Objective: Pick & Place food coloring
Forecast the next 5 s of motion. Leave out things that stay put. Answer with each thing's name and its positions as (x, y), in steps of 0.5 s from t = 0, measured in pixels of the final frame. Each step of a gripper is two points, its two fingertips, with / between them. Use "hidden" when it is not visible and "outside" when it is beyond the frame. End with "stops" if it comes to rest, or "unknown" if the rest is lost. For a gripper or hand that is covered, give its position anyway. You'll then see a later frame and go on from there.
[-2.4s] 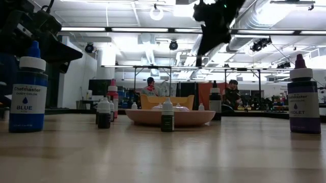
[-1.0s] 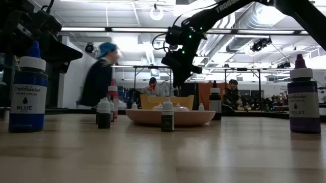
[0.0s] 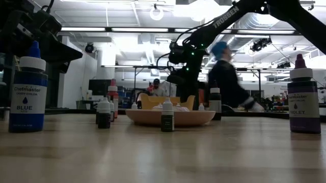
right gripper: (182, 107)/(186, 107) (181, 107)/(185, 107) (183, 108)/(187, 108) (183, 108)/(187, 108) (183, 108)/(187, 108) (184, 107)/(187, 107) (183, 106)/(191, 106) (177, 93)/(185, 93) (183, 74)/(189, 74) (193, 53)/(196, 53) (201, 40)/(204, 41)

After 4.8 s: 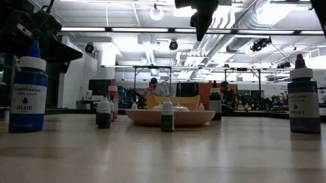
right gripper: (199, 41)/(201, 41) (205, 39)/(208, 40) (200, 48)/(203, 48) (184, 64)/(187, 64) (160, 80)/(163, 80) (165, 86)/(171, 87) (156, 93)/(176, 98) (155, 102)/(176, 106) (155, 105)/(175, 109) (158, 111)/(174, 113) (159, 111)/(172, 113)

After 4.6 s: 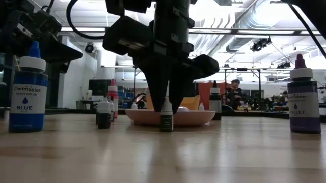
small green food coloring bottle: (167, 116) (165, 116) (155, 94) (155, 45) (169, 30) (181, 50) (183, 77) (183, 92) (180, 98) hidden hidden
right gripper: (158, 112)/(174, 114) (159, 111)/(172, 113) (150, 88)/(162, 91) (152, 41)/(161, 45) (168, 29)/(174, 31) (179, 48)/(184, 49) (181, 74)/(186, 75) (181, 89)/(186, 90) (178, 95)/(184, 95) (180, 99)/(186, 99) (185, 102)/(191, 102)

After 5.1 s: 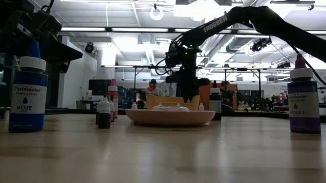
right gripper: (185, 103)/(191, 103) (186, 104)/(192, 104) (186, 106)/(192, 106) (185, 106)/(193, 106) (185, 106)/(193, 106) (187, 104)/(194, 104) (189, 99)/(194, 99) (187, 77)/(192, 78) (185, 53)/(188, 54) (194, 44)/(195, 45) (210, 52)/(215, 53)

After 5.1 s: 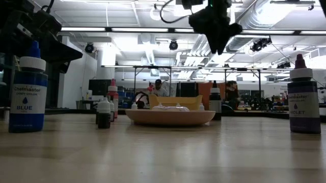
large black food coloring bottle: (215, 102) (215, 102) (215, 102) (215, 102) (215, 102) (215, 102) (215, 102) (212, 93) (197, 65) (183, 42) (168, 47)
right gripper: (213, 54)/(220, 55) (212, 71)/(223, 74) (207, 85)/(219, 86) (208, 89)/(221, 90) (208, 93)/(221, 94) (208, 95)/(221, 96) (210, 95)/(219, 95) (208, 87)/(216, 87) (195, 58)/(204, 59) (184, 34)/(192, 36) (168, 38)/(176, 41)

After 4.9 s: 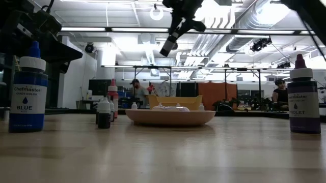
large black food coloring bottle: (169, 44) (165, 59) (162, 89) (163, 93) (162, 96) (162, 98) (161, 99) (161, 101) hidden hidden hidden
right gripper: (170, 35)/(177, 38) (164, 51)/(172, 53) (160, 81)/(168, 82) (161, 86)/(168, 87) (161, 89)/(168, 89) (160, 90)/(168, 91) (160, 90)/(168, 92) (161, 91)/(168, 92) (158, 90)/(165, 92) (157, 79)/(164, 81) (166, 60)/(172, 63)

